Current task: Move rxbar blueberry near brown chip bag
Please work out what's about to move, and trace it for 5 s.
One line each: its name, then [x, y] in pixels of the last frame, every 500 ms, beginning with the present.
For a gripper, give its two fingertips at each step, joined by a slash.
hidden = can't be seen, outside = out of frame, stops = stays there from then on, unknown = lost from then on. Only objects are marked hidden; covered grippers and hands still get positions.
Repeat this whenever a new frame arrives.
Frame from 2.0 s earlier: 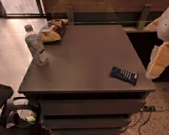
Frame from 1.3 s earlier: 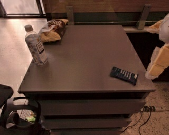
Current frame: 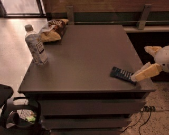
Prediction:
dark blue rxbar: [124, 76] [124, 76] [124, 76] [124, 76] [124, 76] [125, 75] [128, 73] stops
robot gripper with yellow fingers: [132, 79]/[145, 48] [127, 82]/[140, 54] [123, 84]/[136, 58] [120, 85]/[132, 61] [117, 82]/[129, 63] [117, 78]/[127, 63] [120, 72]/[124, 64] stops

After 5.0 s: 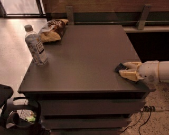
dark blue rxbar: [128, 73] [128, 73] [128, 73] [128, 73] [128, 73] [128, 73] [128, 73] [127, 71] [125, 66] [122, 57] [117, 43]
robot gripper with yellow fingers: [120, 72]/[124, 64] [120, 72]/[124, 64] [120, 72]/[124, 64] [120, 72]/[124, 64] [120, 72]/[124, 64] [120, 72]/[123, 64] [120, 72]/[123, 64] [118, 70]/[122, 62] [115, 64]/[119, 56] [112, 56]/[116, 48] [107, 44]/[110, 36]

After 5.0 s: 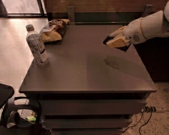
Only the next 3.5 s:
dark blue rxbar: [117, 43] [107, 32] [94, 24] [87, 26] [82, 29] [80, 29] [80, 30] [77, 36]
robot gripper with yellow fingers: [107, 44]/[110, 36] [98, 31]/[102, 24] [86, 23]/[91, 16] [78, 24]/[83, 17] [74, 27]/[79, 21] [73, 28]/[78, 22] [73, 28]/[78, 22] [70, 32]/[81, 20]

